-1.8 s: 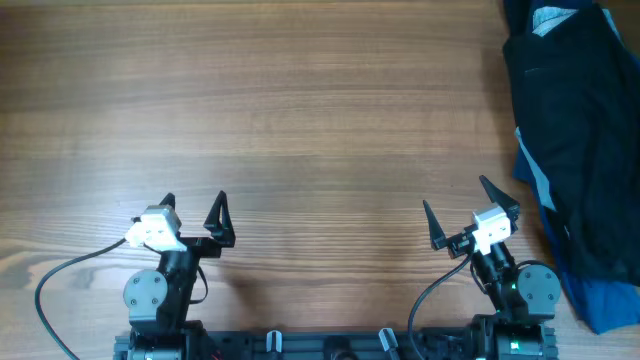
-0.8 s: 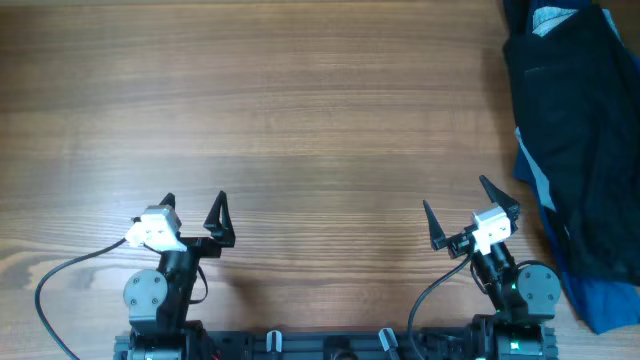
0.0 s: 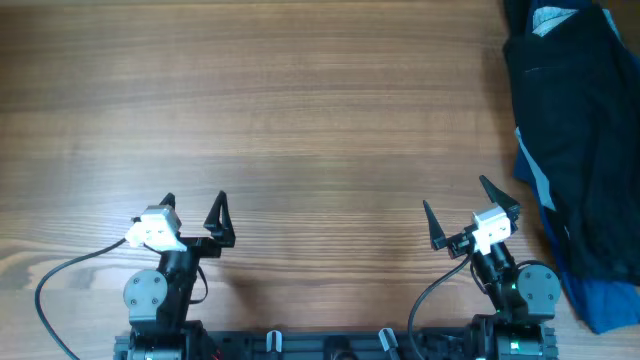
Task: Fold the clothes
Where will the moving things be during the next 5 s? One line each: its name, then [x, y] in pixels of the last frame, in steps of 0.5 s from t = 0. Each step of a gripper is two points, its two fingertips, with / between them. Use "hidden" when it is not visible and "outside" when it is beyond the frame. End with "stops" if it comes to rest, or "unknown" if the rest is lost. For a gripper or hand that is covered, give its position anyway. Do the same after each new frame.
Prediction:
robot's left gripper: [173, 195]/[221, 193] [173, 195]/[221, 193] [173, 195]/[221, 193] [173, 195]/[221, 193] [174, 195]/[220, 192] [169, 114]/[215, 103] [238, 95]/[280, 82] [209, 108]/[256, 93] [211, 111]/[256, 96] [218, 107]/[254, 93] [214, 101]/[254, 85]
robot's right gripper: [427, 202]/[479, 178] [427, 202]/[479, 178] [427, 202]/[479, 177] [431, 196]/[486, 172] [433, 194]/[487, 172] [431, 109]/[479, 85] [443, 67]/[489, 47] [524, 33]/[569, 44] [586, 62]/[621, 79] [615, 55]/[615, 55] [578, 37]/[609, 49]

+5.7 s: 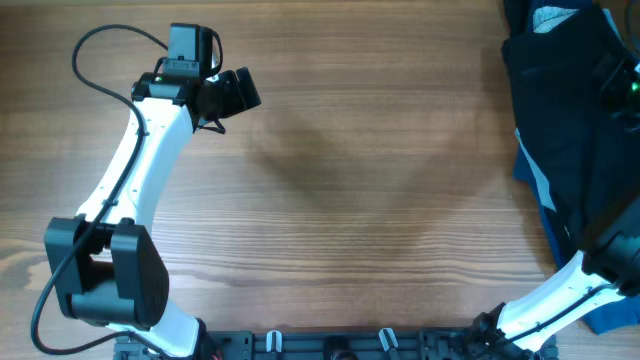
black shorts: [584, 148] [582, 143] [575, 127] [501, 133] [400, 156] [372, 163] [372, 163] [372, 163] [333, 130] [298, 107] [299, 106]
robot's left gripper: [212, 109]/[255, 92] [212, 108]/[255, 92] [177, 83]/[219, 62] [160, 88]/[202, 65] [152, 92]/[195, 68] [200, 101]/[243, 95] [262, 82]/[303, 90] [318, 94]/[349, 107] [262, 43]/[262, 43] [207, 67]/[250, 59] [201, 85]/[245, 76]
robot's right gripper: [592, 64]/[632, 84] [608, 91]/[609, 91] [530, 11]/[531, 11] [359, 60]/[360, 60] [235, 159]/[243, 150] [403, 78]/[449, 77] [409, 100]/[450, 102] [433, 98]/[481, 99] [438, 88]/[478, 88] [411, 64]/[442, 60] [399, 49]/[399, 49]

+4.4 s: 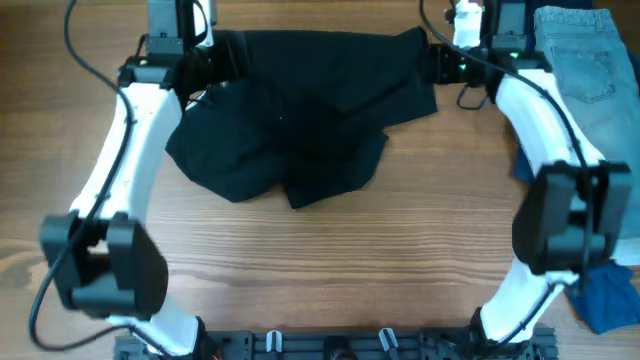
black shorts: [298, 107] [298, 107] [303, 100] [303, 103] [303, 104] [303, 104] [321, 114] [331, 125] stops
robot's left gripper: [210, 62]/[252, 54] [202, 85]/[246, 77] [199, 85]/[243, 76] [162, 120]/[207, 99] [173, 138]/[214, 118] [161, 136]/[205, 115] [162, 140]/[206, 119] [142, 155]/[183, 130] [142, 149]/[184, 124] [143, 149]/[184, 124] [167, 160]/[206, 136]
robot's right gripper: [415, 62]/[448, 59] [396, 47]/[401, 46] outside [348, 148]/[395, 143] [310, 193]/[337, 176] [306, 206]/[329, 183] [396, 189]/[397, 189] [394, 191]/[445, 193] [414, 172]/[442, 180] [445, 126]/[445, 126] [442, 133]/[461, 137]

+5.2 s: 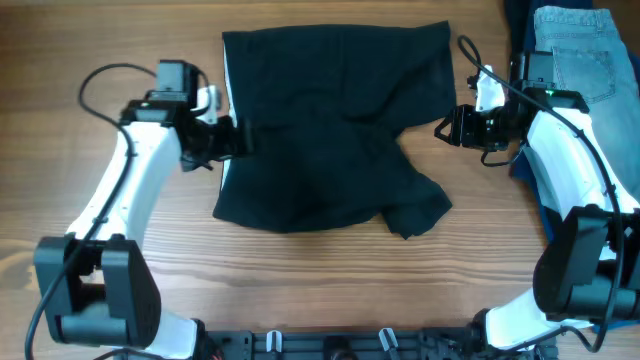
black shorts: [330, 127] [330, 127] [330, 127] [331, 127] [333, 127] [334, 127] [333, 127] [337, 121] [343, 117] stops
robot's left gripper: [214, 156]/[258, 144] [229, 157]/[274, 149] [229, 157]/[274, 149] [229, 157]/[274, 150] [231, 141]/[275, 135] [210, 142]/[255, 132] [186, 145]/[231, 132] [186, 148]/[231, 136] [187, 162]/[233, 149] [241, 216]/[281, 202] [280, 214]/[280, 214]
robot's right gripper: [437, 133]/[456, 136] [436, 124]/[454, 127] [436, 120]/[454, 123] [461, 121]/[481, 128] [388, 188]/[408, 191] [416, 185]/[425, 187] [428, 198]/[429, 198] [441, 84]/[441, 84] [436, 192]/[474, 203] [454, 149]/[496, 162] [456, 151]/[495, 163]

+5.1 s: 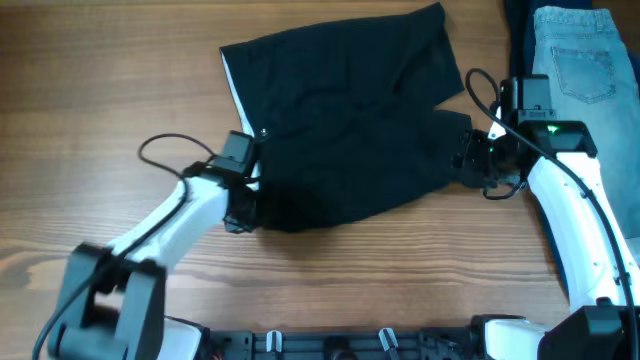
black shorts: [345, 118] [334, 130] [334, 130] [332, 123] [325, 134] [318, 145] [311, 156] [316, 140] [306, 129] [286, 121] [277, 118]
robot's left gripper: [269, 217]/[269, 217] [217, 173]/[217, 173] [218, 173]/[219, 173] [219, 173]/[219, 173] [199, 167]/[199, 167] [204, 166]/[204, 165] [201, 161]/[201, 161] [194, 165]/[194, 165] [171, 157]/[172, 157] [137, 98]/[143, 93] [155, 108]/[195, 83]
robot's right gripper: [456, 158]/[494, 170] [424, 212]/[458, 226] [406, 237]/[432, 250] [436, 198]/[437, 198] [492, 188]/[493, 189] [433, 146]/[443, 149] [424, 195]/[449, 202] [435, 145]/[435, 145] [394, 49]/[394, 49] [364, 47]/[365, 47] [348, 63]/[384, 51]

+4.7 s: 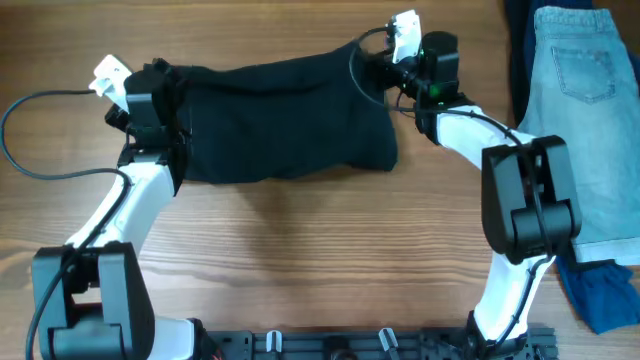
black shorts: [278, 118] [277, 118] [277, 118] [276, 119] [320, 116] [346, 114] [346, 114] [341, 114] [318, 116] [296, 118] [325, 123]
robot's left gripper: [123, 97]/[158, 61] [171, 127]/[211, 105] [168, 150]/[211, 128] [167, 149]/[209, 128] [170, 146]/[212, 125] [193, 143]/[233, 127] [215, 136]/[250, 125] [241, 119]/[241, 119] [211, 122]/[211, 122] [193, 101]/[193, 101] [304, 92]/[304, 92]
robot's right gripper: [349, 51]/[386, 37] [353, 90]/[388, 82] [354, 109]/[383, 104] [351, 109]/[359, 107] [431, 104]/[440, 104] [418, 88]/[456, 88] [403, 92]/[440, 89] [398, 94]/[432, 90] [377, 104]/[377, 104] [386, 105]/[386, 105] [428, 71]/[428, 71]

